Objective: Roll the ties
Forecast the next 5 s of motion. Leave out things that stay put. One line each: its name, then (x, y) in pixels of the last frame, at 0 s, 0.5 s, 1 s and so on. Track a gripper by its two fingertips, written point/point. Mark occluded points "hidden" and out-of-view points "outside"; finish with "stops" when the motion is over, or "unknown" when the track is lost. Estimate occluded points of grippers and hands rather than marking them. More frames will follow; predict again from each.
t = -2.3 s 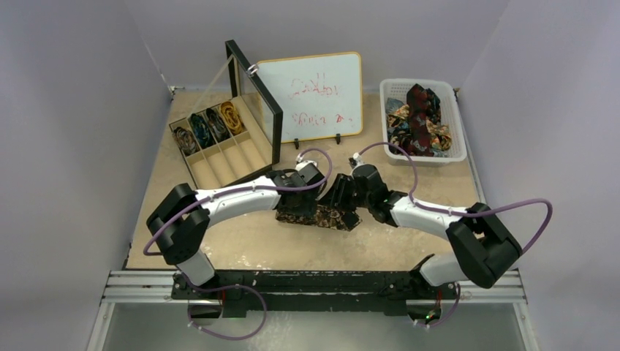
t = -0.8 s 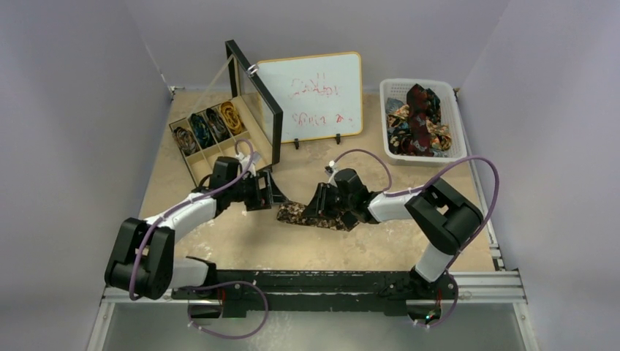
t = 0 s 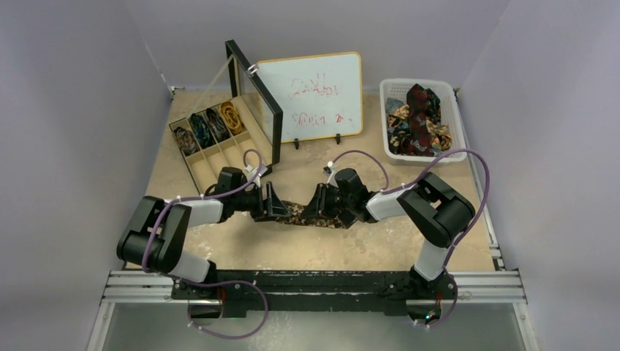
dark floral tie: (314, 215) (314, 215) (312, 213) (311, 212) (310, 210) (310, 207) stops
robot's left gripper: (281, 217)/(290, 213) (285, 216)/(290, 212) (284, 214)/(288, 211) (283, 212)/(287, 209) (281, 211)/(285, 208) (283, 209)/(287, 207) (280, 202)/(286, 201) (278, 197)/(285, 197) stops
robot's right gripper: (301, 215)/(304, 216) (301, 215)/(304, 216) (302, 213)/(307, 214) (303, 215)/(305, 215) (304, 213)/(306, 214) (300, 208)/(302, 208) (305, 199)/(308, 200) (312, 205)/(315, 205) (313, 202)/(321, 203) (316, 192)/(320, 192) (318, 203)/(322, 204)

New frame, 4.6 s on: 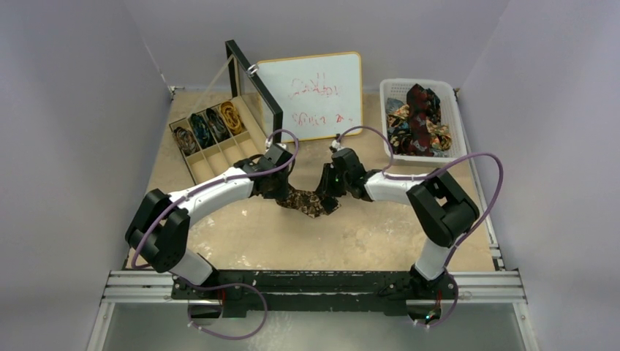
dark floral tie: (307, 202) (306, 205) (313, 208) (317, 210) (321, 211) (323, 209) (325, 209) (322, 209) stops
robot's left gripper: (279, 196)/(286, 196) (279, 195)/(285, 196) (285, 196)/(291, 198) (293, 197)/(300, 200) (295, 199)/(302, 203) (295, 198)/(302, 202) (302, 202)/(317, 212) (315, 199)/(335, 211) (284, 190)/(306, 193) (284, 191)/(303, 191) (290, 195)/(307, 195)
robot's right gripper: (317, 193)/(320, 193) (318, 204)/(323, 204) (315, 201)/(322, 202) (310, 208)/(312, 209) (304, 209)/(305, 209) (318, 196)/(321, 198) (344, 195)/(350, 199) (341, 195)/(348, 200) (328, 195)/(336, 199) (322, 197)/(329, 201) (322, 199)/(331, 203)

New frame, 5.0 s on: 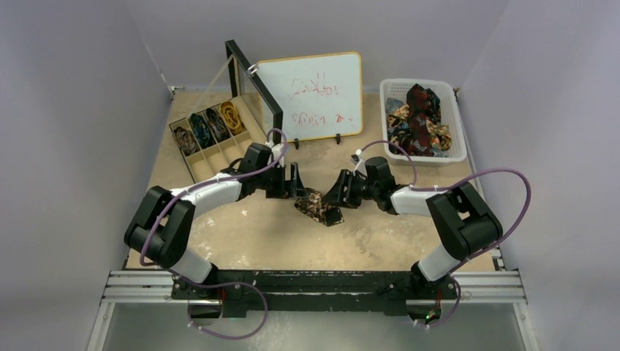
robot's left gripper: (290, 195)/(307, 195) (293, 196)/(309, 195) (295, 200)/(311, 198) (300, 205)/(312, 202) (301, 206)/(312, 203) (300, 207)/(312, 203) (301, 204)/(314, 200) (307, 209)/(317, 205) (314, 214)/(323, 208) (317, 215)/(326, 209) (320, 215)/(325, 211)
robot's right gripper: (322, 199)/(331, 203) (322, 200)/(329, 203) (324, 205)/(329, 207) (322, 204)/(330, 206) (322, 209)/(330, 212) (324, 213)/(328, 215) stops

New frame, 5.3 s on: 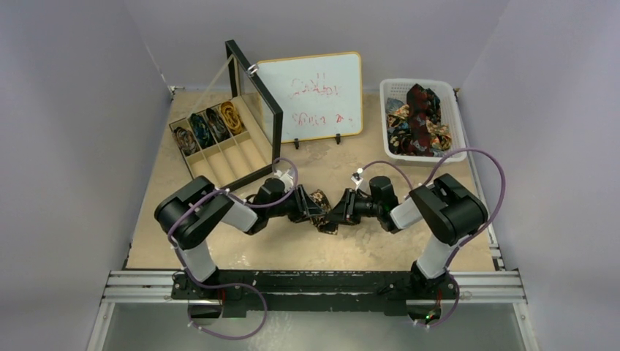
dark floral tie: (323, 211) (320, 208) (318, 208) (304, 206) (289, 204) (271, 183) (252, 152) (255, 149) (253, 151) stops
robot's left gripper: (320, 214)/(325, 212) (315, 212)/(321, 210) (312, 211)/(319, 210) (308, 207)/(315, 207) (289, 204)/(298, 204) (262, 192)/(270, 190) (249, 151)/(256, 147) (252, 149)/(259, 145) (250, 154)/(257, 150) stops
robot's right gripper: (324, 218)/(326, 220) (328, 208)/(334, 210) (329, 207)/(332, 209) (327, 205)/(331, 207) (326, 203)/(331, 205) (327, 203)/(332, 205) stops

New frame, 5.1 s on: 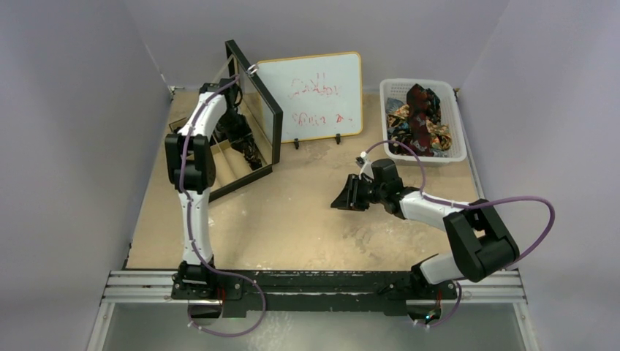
robot's left gripper: (248, 154)/(255, 151) (251, 158)/(258, 155) (248, 156)/(260, 149) (247, 155)/(262, 145) (248, 152)/(257, 145) (249, 157)/(258, 151) (244, 152)/(256, 142) (244, 145)/(255, 136) (245, 140)/(254, 134) (247, 144)/(253, 139) (245, 139)/(253, 133)

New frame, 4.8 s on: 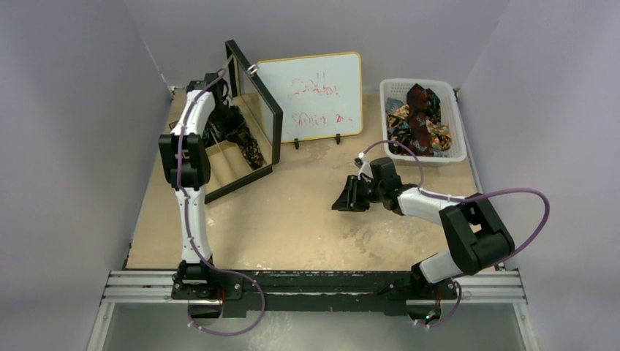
robot's left gripper: (247, 144)/(254, 139) (246, 136)/(254, 129) (253, 148)/(261, 142) (257, 150)/(265, 144) (248, 126)/(257, 121) (249, 139)/(256, 134) (245, 138)/(257, 130) (227, 146)/(250, 132) (221, 157)/(244, 144) (225, 164)/(248, 156) (213, 169)/(240, 162)
robot's right gripper: (333, 207)/(337, 208) (333, 207)/(337, 208) (332, 206)/(337, 208) (333, 205)/(338, 206) (334, 205)/(339, 207) (334, 205)/(339, 206) (333, 202)/(339, 203) (335, 178)/(349, 180) (350, 150)/(373, 154) (373, 123)/(400, 130) (401, 110)/(427, 121)

